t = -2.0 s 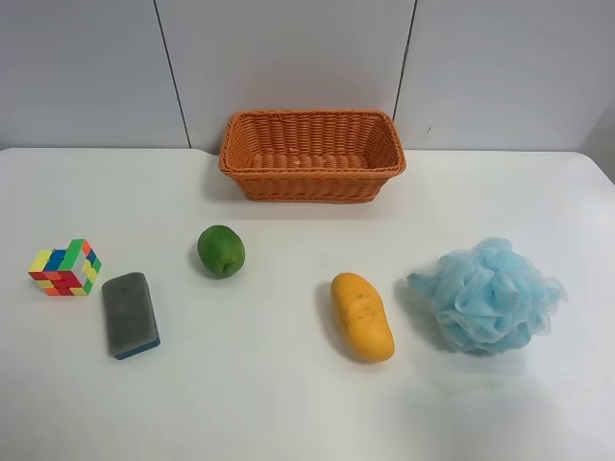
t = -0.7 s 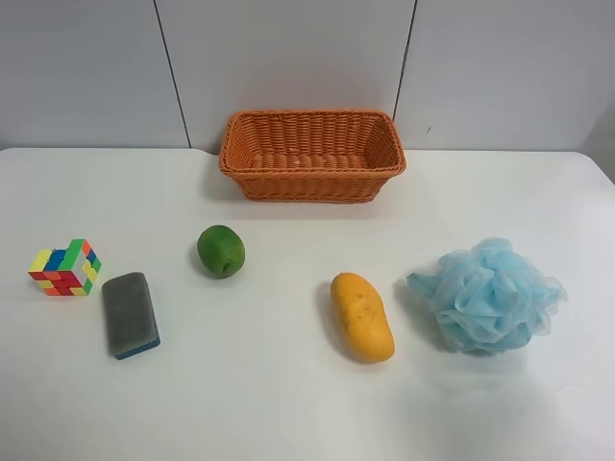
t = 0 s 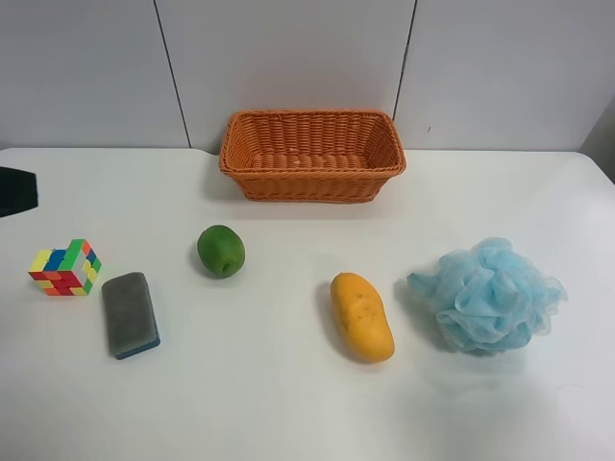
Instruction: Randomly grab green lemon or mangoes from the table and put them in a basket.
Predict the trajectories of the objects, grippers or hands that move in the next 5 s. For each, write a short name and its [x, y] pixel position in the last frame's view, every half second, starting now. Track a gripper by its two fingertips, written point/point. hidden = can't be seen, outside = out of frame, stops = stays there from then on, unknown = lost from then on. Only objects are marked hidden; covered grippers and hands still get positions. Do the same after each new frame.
black robot gripper: [37, 192]/[37, 187] [110, 136]/[111, 131] [249, 150]/[252, 145] [338, 282]/[342, 277] [366, 325]/[367, 308] [365, 307]/[388, 304] [322, 262]/[397, 277] [313, 286]/[387, 284] [316, 309]/[392, 304] [329, 319]/[405, 313] [334, 317]/[410, 308]

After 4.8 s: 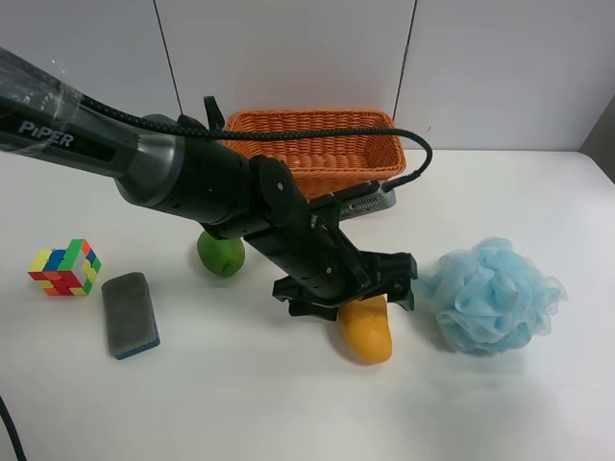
yellow mango: [363, 319] [365, 319] [365, 319] [364, 319] [367, 317] [374, 312] [380, 308] [319, 198] [265, 103] [274, 131] [280, 144]
black robot gripper: [333, 319]/[409, 309] [337, 314]/[412, 305] [336, 314]/[412, 305] [335, 316]/[409, 308] [338, 312]/[407, 305] [345, 306]/[405, 299] [351, 299]/[402, 293] [304, 195]/[342, 190] [263, 104]/[290, 100] [277, 128]/[299, 126] [279, 130]/[303, 134]

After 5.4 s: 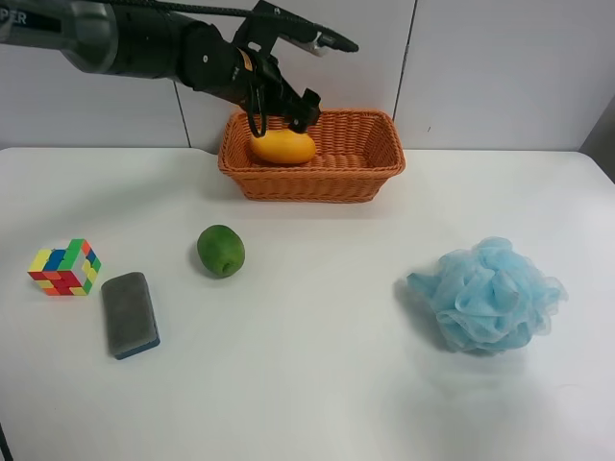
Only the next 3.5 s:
black robot gripper: [275, 119]/[302, 129] [256, 89]/[286, 102] outside outside outside outside outside outside

